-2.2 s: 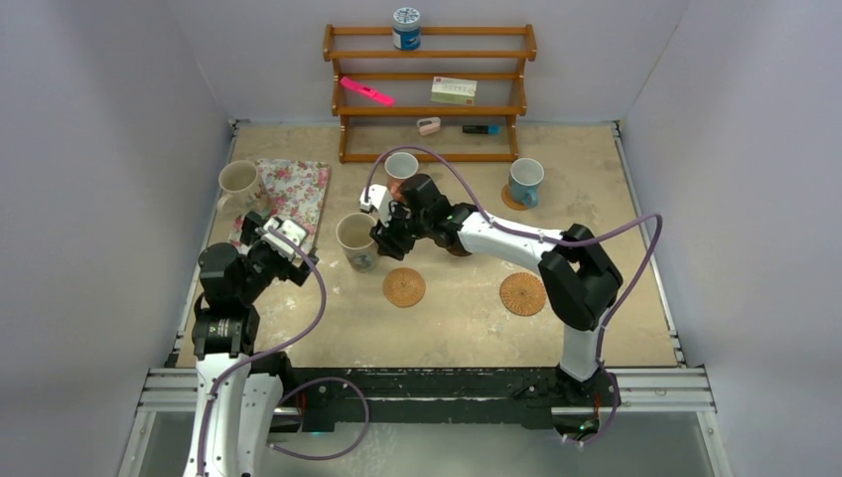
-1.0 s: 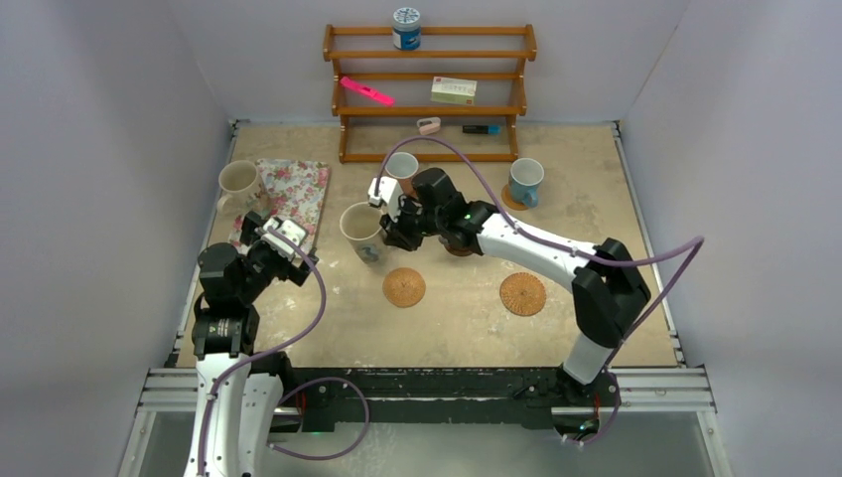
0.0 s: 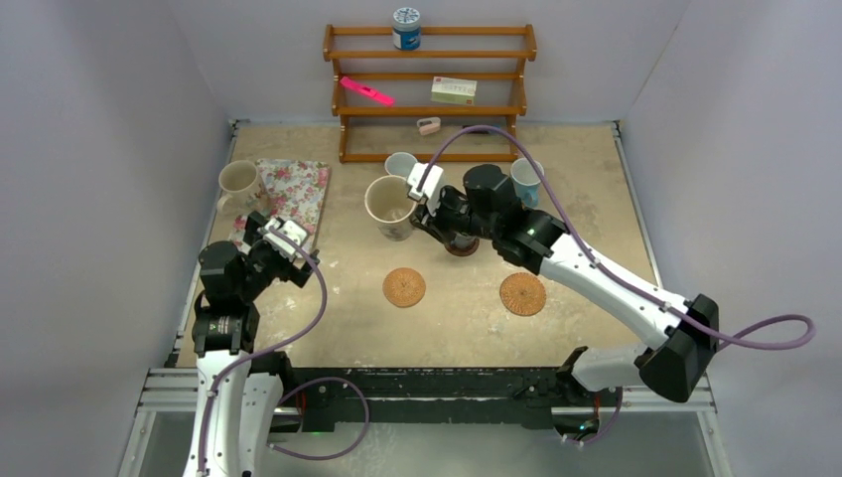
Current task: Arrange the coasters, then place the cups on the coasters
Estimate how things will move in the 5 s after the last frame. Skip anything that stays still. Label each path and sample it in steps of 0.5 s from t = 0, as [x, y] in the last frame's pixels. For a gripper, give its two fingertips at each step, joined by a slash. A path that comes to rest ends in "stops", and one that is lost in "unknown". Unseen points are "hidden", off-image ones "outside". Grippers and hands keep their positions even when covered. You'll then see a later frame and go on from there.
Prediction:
cream mug with blue pattern: [392, 207] [447, 189] [487, 188] [525, 186] [552, 196] [561, 223] [554, 248] [542, 264] stops
robot's right gripper: [414, 219]/[418, 211] [463, 204]/[468, 197] [502, 207]/[508, 201] [536, 204]/[542, 200] [574, 205]/[581, 203] [588, 237]/[594, 234] [564, 263]/[569, 257] [555, 279]/[558, 273] stops

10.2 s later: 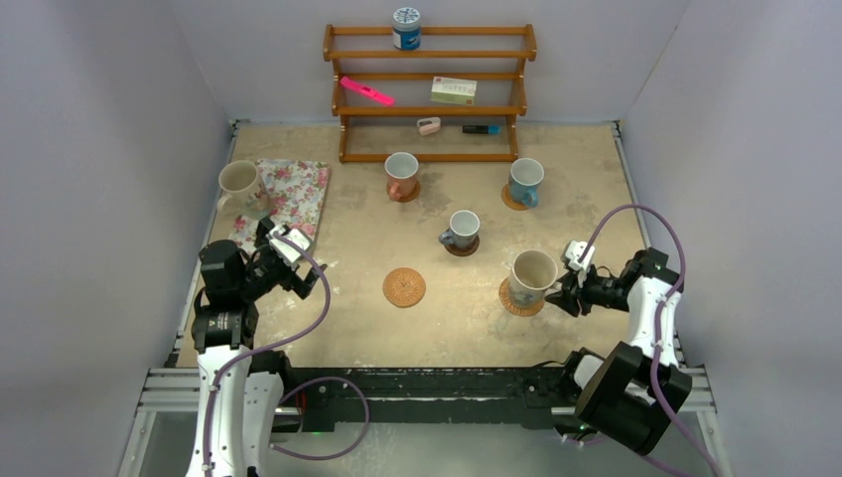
robot's right gripper: [545, 295]/[551, 283] [548, 293]/[551, 287] [548, 293]/[551, 287] [549, 293]/[552, 288] [550, 293]/[553, 287] [550, 293]/[554, 287] [545, 306]/[562, 274] [552, 300]/[574, 267] [554, 283]/[587, 259] [565, 245]/[600, 226] [514, 246]/[540, 218]

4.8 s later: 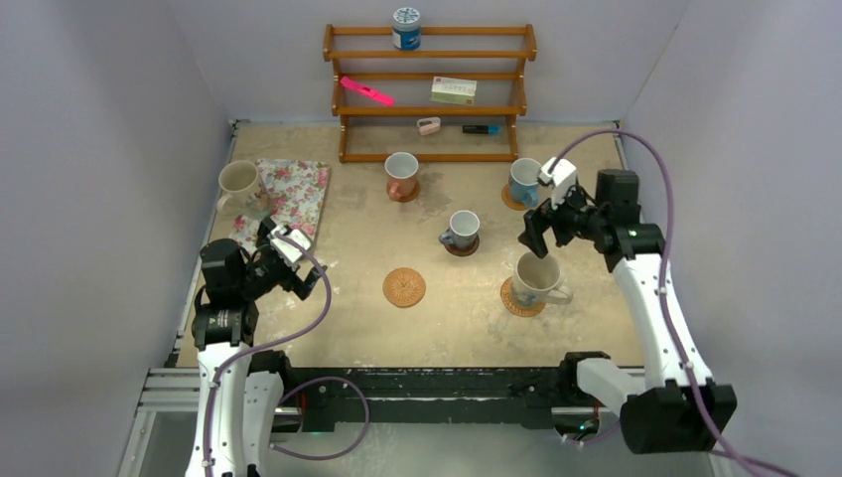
cream mug with reddish pattern: [243, 190] [243, 190] [243, 190] [243, 190] [243, 190] [243, 190] [243, 190] [245, 191] [248, 191] [264, 191] [281, 192]
robot's left gripper: [296, 233]/[326, 265] [279, 215]/[314, 247] [255, 196]/[294, 219] [207, 185]/[249, 198] [203, 171]/[241, 186] [213, 179]/[246, 197] [219, 186]/[246, 202] [230, 196]/[243, 204] [235, 199]/[240, 202] [240, 200]/[245, 203] [270, 201]/[274, 205]

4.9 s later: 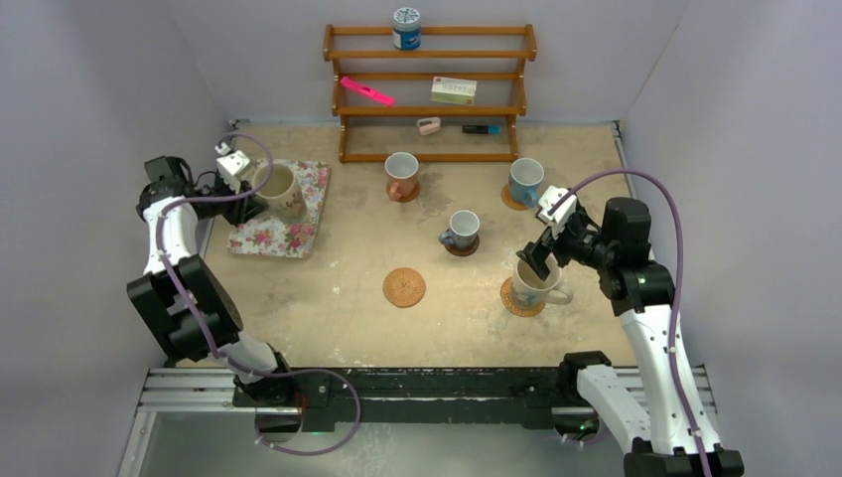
cream mug with reddish pattern: [278, 191] [306, 196] [338, 217] [363, 234] [378, 245] [383, 245] [383, 240] [381, 241] [384, 248] [393, 261] [397, 266]
robot's left gripper: [263, 199]/[268, 204] [291, 205]/[295, 211] [320, 222]/[323, 228] [344, 237]/[346, 244] [359, 246]/[361, 253] [364, 247]/[366, 254] [364, 241]/[365, 248] [362, 243]/[364, 250] [366, 250]/[367, 257] [377, 260]/[378, 267] [379, 264]/[380, 271]

